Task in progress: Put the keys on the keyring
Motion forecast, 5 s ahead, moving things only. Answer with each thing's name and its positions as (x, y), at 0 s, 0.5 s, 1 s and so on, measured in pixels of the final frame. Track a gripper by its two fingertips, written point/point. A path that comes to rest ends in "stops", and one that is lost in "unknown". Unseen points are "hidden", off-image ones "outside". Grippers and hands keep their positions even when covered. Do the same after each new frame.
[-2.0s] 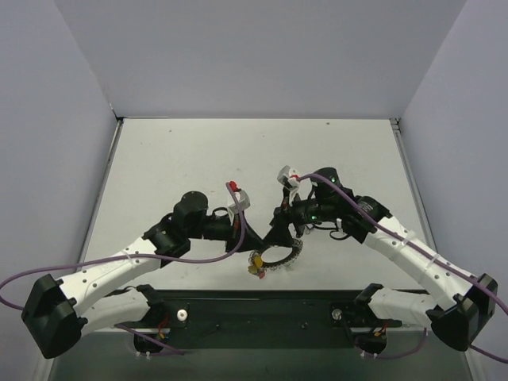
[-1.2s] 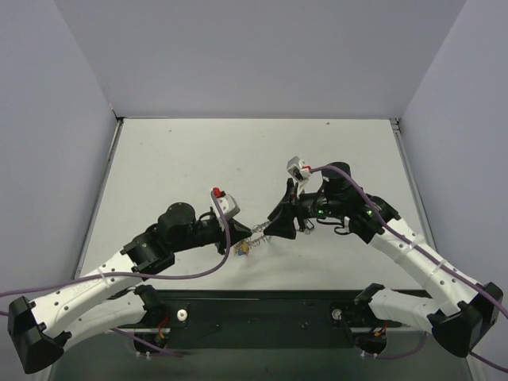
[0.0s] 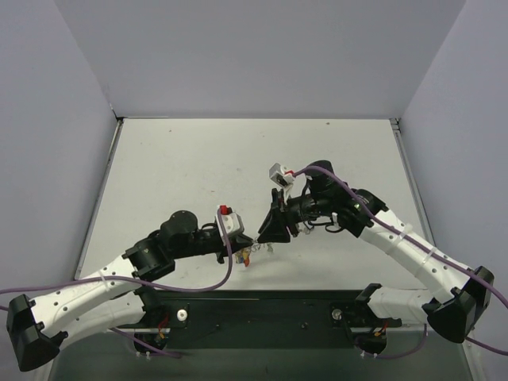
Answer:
large keyring with tagged keys: (257, 245) (258, 248) (259, 249) (259, 250) (259, 252) (259, 252) (260, 252) (263, 247) (259, 256) (259, 252) (261, 250)
robot's left gripper: (253, 242)/(253, 242) (256, 242)/(256, 242) (256, 244)/(256, 244) (256, 244)/(256, 244) (256, 245)/(256, 245) (255, 246)/(255, 246) (243, 225)/(252, 248) (244, 222)/(251, 240) (252, 223)/(254, 239) (258, 233)/(258, 239) (260, 235)/(260, 241)
robot's right gripper: (258, 240)/(258, 232) (255, 241)/(257, 234) (256, 240)/(258, 232) (254, 245)/(255, 239) (254, 247)/(255, 241) (254, 247)/(255, 244) (261, 237)/(261, 234) stops

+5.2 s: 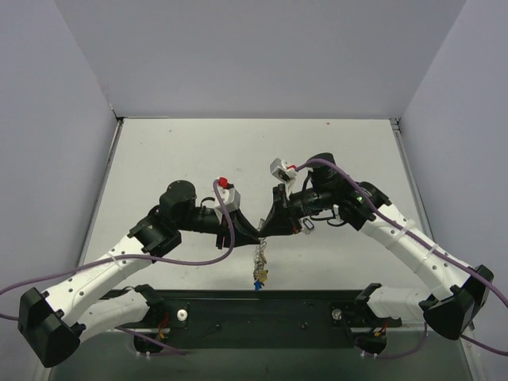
large keyring with tagged keys: (260, 249) (261, 244) (255, 247) (257, 255) (256, 251) (258, 245) (262, 242) (258, 246) (261, 246) (259, 243) (259, 232)
robot's left gripper: (261, 235)/(261, 240) (262, 236)/(262, 236) (254, 238)/(254, 238) (253, 244)/(253, 244) (254, 244)/(254, 244) (259, 231)/(259, 231) (259, 236)/(259, 236) (261, 237)/(261, 237) (261, 236)/(261, 236) (256, 224)/(259, 234) (248, 207)/(249, 219)
robot's right gripper: (260, 235)/(260, 232) (260, 234)/(260, 231) (272, 218)/(283, 197) (276, 212)/(290, 196) (275, 217)/(286, 200) (266, 229)/(272, 211) (264, 235)/(267, 220) (261, 238)/(262, 230) (260, 237)/(261, 234) (260, 233)/(260, 231) (260, 220)/(260, 216)

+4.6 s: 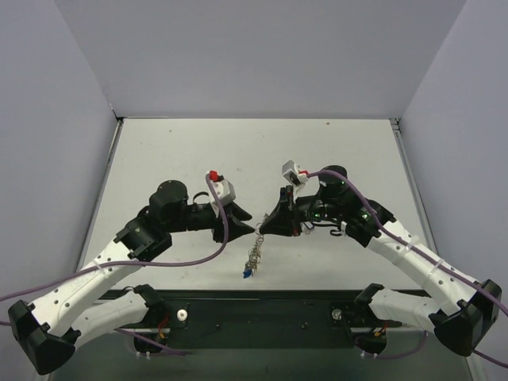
large keyring with tagged keys: (258, 242) (259, 229) (257, 228) (256, 227) (258, 226) (259, 228) (252, 224) (242, 223) stops
robot's left gripper: (251, 217)/(255, 228) (251, 208)/(251, 220) (254, 212)/(253, 221) (253, 207)/(253, 215) (259, 212)/(259, 215) (260, 212)/(260, 212) (250, 211)/(250, 211) (241, 212)/(241, 212) stops
robot's right gripper: (260, 230)/(260, 227) (259, 217)/(259, 214) (259, 212)/(259, 209) (259, 212)/(259, 209) (259, 213)/(259, 209) (259, 212)/(260, 202) (269, 197)/(284, 179) (294, 209)/(315, 208) (311, 226)/(322, 230) (307, 227)/(311, 229) (308, 222)/(310, 223)

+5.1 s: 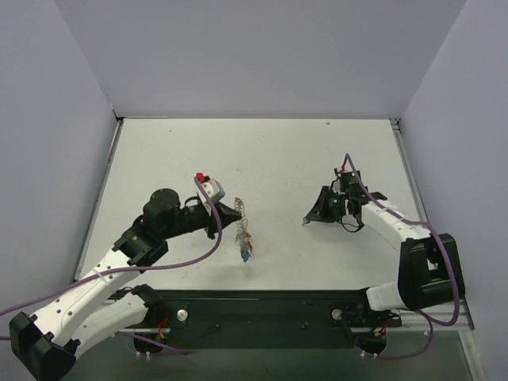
key with black tag: (306, 221) (288, 216) (265, 219) (250, 227) (244, 228) (241, 229) (241, 229) (242, 229) (242, 230) (241, 230) (248, 230)
robot's right gripper: (307, 217)/(309, 218) (288, 211)/(290, 211) (265, 212)/(266, 210) (249, 224)/(249, 223) (244, 224)/(244, 222) (241, 226)/(242, 224) (241, 225)/(242, 224) (240, 222)/(241, 220) (240, 223)/(241, 221) (243, 225)/(244, 223) (258, 215)/(263, 201)

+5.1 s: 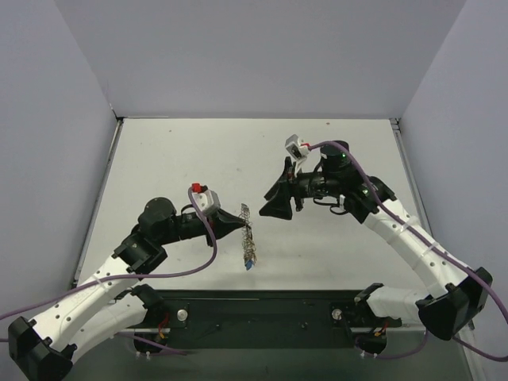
large keyring with tagged keys: (248, 233) (252, 230) (253, 229) (255, 229) (255, 228) (255, 228) (256, 228) (257, 231) (258, 233) (262, 235) (262, 238)
key with black tag: (248, 230) (255, 226) (256, 225) (257, 226) (258, 225) (259, 225) (259, 226) (261, 228) (262, 230) (266, 232) (267, 233)
robot's left gripper: (245, 222)/(245, 222) (250, 217)/(250, 217) (253, 216)/(253, 216) (254, 215)/(254, 215) (253, 214)/(253, 214) (254, 213)/(254, 213) (255, 214)/(255, 214) (254, 210)/(255, 216) (248, 186)/(254, 208) (252, 202)/(254, 221) (257, 216)/(257, 224)
robot's right gripper: (259, 212)/(264, 197) (255, 213)/(256, 200) (252, 214)/(252, 205) (255, 218)/(254, 207) (256, 221)/(255, 212) (255, 217)/(255, 214) (255, 215)/(255, 212) (255, 216)/(255, 213) (257, 220)/(257, 217) (262, 223)/(262, 220) (263, 225)/(263, 222)

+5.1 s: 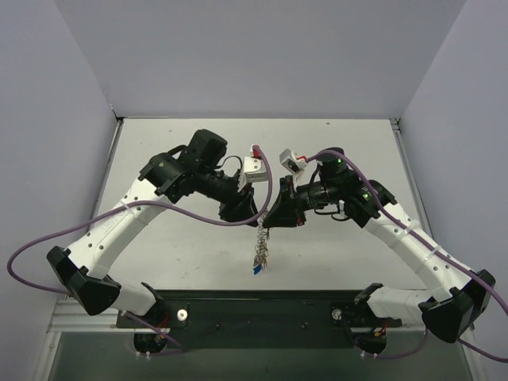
large keyring with tagged keys: (262, 239) (263, 237) (265, 236) (266, 232) (266, 228) (265, 227) (264, 224) (265, 222) stops
key with black tag: (267, 233) (267, 233) (269, 231) (270, 228) (272, 225) (272, 222) (271, 220) stops
robot's left gripper: (258, 217)/(258, 224) (263, 223)/(262, 225) (265, 223)/(265, 223) (265, 220)/(265, 220) (266, 215)/(266, 215) (264, 213)/(264, 213) (264, 211)/(264, 211) (265, 206)/(265, 206) stops
robot's right gripper: (263, 225)/(263, 222) (263, 225)/(263, 222) (265, 224)/(266, 220) (269, 218)/(272, 202) (271, 210)/(272, 206) (271, 210)/(272, 207) (270, 211)/(271, 208) (270, 217)/(276, 203) (276, 212)/(280, 196) (270, 204)/(271, 197) (267, 207)/(268, 203)

